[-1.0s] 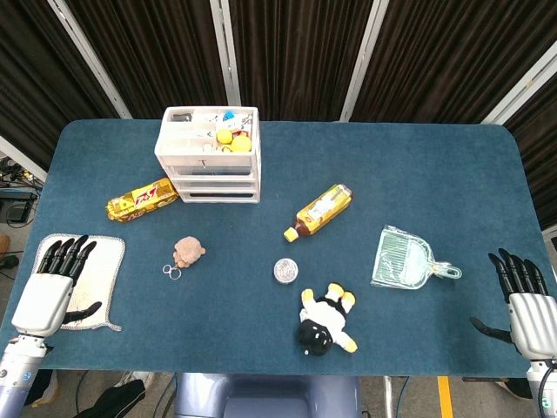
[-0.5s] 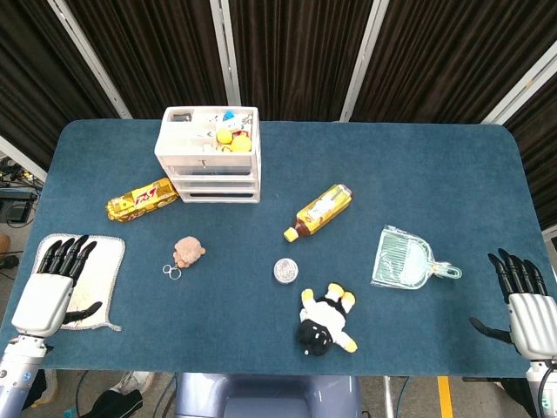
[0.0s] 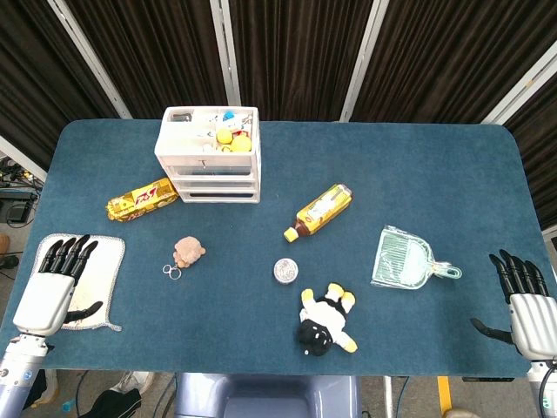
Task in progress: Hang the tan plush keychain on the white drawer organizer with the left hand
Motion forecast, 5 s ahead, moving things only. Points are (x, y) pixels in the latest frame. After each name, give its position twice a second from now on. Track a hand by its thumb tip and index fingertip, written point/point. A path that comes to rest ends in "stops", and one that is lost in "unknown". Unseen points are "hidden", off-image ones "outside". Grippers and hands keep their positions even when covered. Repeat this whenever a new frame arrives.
tan plush keychain: (187, 253) (187, 253) (187, 253) (187, 253) (187, 253) (187, 253) (187, 253) (192, 245) (202, 230) (209, 206) (216, 193)
left hand: (103, 303)/(97, 241) (111, 295)/(108, 234) (142, 280)/(141, 257) (159, 275)/(158, 261) (164, 274)/(162, 262) (167, 272)/(166, 264) (168, 271)/(167, 264) (172, 254)/(172, 246) (189, 214)/(192, 207) (200, 190)/(205, 184) (208, 176)/(212, 170)

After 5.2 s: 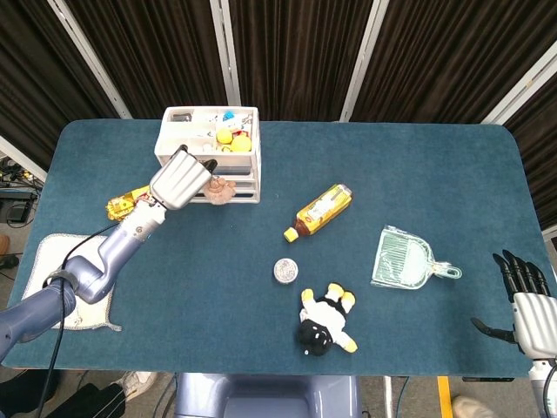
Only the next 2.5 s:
left hand: (211, 172)/(215, 165) (214, 172)/(218, 166) (212, 172)/(217, 165) (210, 171)/(214, 165) (204, 174)/(211, 164) (199, 179)/(209, 164)

